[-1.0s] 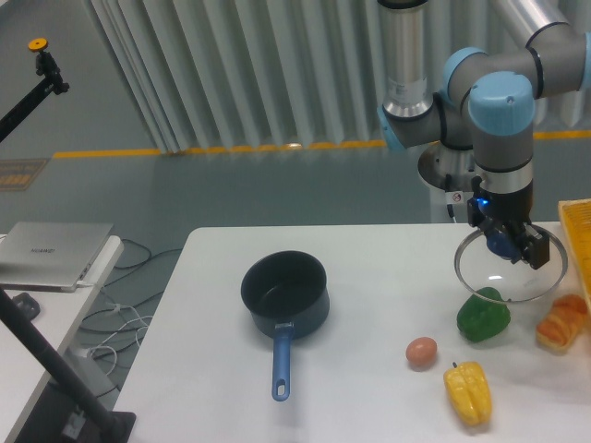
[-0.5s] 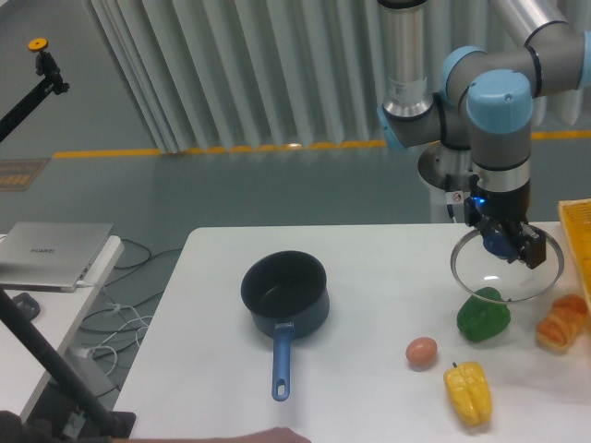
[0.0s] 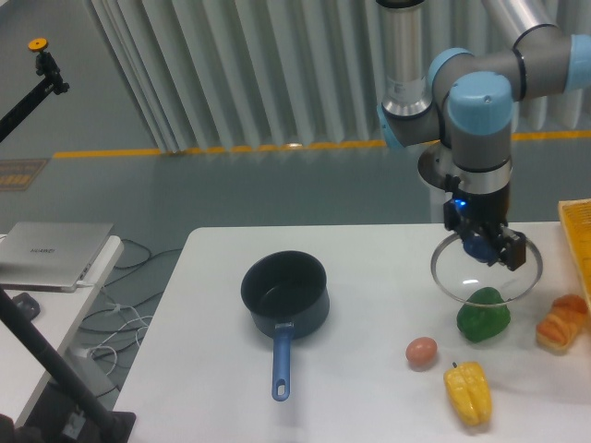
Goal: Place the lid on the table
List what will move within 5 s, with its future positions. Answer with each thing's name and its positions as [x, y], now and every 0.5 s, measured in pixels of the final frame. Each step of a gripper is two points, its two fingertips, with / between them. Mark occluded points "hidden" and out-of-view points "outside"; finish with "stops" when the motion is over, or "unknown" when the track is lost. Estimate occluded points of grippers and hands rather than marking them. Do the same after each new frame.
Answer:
glass lid with blue knob: [487, 267] [454, 278] [421, 279] [393, 266] [387, 266] [384, 276] [382, 285] [381, 290] [381, 295] stops
gripper: [488, 265]/[481, 261] [454, 279]/[447, 276] [415, 283]/[409, 279] [390, 267]/[385, 263] [387, 267]/[382, 263] [385, 279]/[381, 275] [382, 289]/[377, 284] [382, 293]/[377, 288] [381, 297]/[377, 293] [383, 301]/[378, 296] [384, 303]/[377, 296]

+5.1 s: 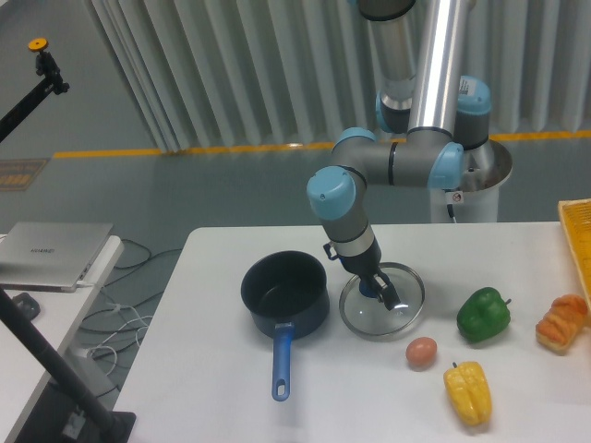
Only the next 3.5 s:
glass lid with blue knob: [382, 299] [383, 302] [384, 305] [385, 308] [387, 311] stops
gripper: [384, 303]/[377, 296] [385, 305]/[378, 298] [389, 310]/[378, 298] [392, 312]/[373, 292] [392, 308]/[372, 288] [408, 289]/[383, 270] [451, 261]/[418, 242] [497, 241]/[460, 218]

